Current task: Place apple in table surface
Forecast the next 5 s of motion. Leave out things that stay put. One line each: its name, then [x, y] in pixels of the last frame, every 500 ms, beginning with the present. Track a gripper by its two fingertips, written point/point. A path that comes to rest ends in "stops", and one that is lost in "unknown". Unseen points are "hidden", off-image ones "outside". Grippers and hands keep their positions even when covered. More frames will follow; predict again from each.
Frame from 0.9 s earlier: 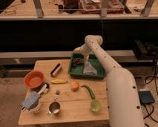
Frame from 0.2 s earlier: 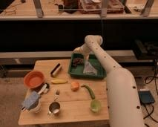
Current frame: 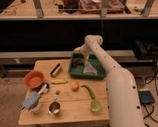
robot's right gripper: [85, 60]/[74, 52] [85, 60]/[74, 52] [85, 60]/[74, 52] [85, 64]/[74, 57] [88, 74]/[74, 68] [90, 81]/[74, 78] [87, 80]/[71, 79] [80, 84]/[64, 85] [82, 86]/[66, 87] [82, 84]/[66, 84] [79, 86]/[69, 85]

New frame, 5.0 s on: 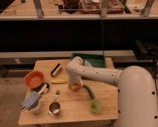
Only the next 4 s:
red-orange apple: [75, 86] [75, 85] [75, 84] [75, 81] [74, 81] [73, 85] [71, 87] [70, 90] [69, 92]
robot's right gripper: [79, 86]/[69, 85] [79, 86]/[70, 85] [78, 85]/[69, 85] [80, 80]/[70, 80] [79, 80]/[68, 80] [76, 84]/[67, 84] [75, 88]/[65, 88] [77, 88]/[62, 89] [77, 89]/[62, 89]

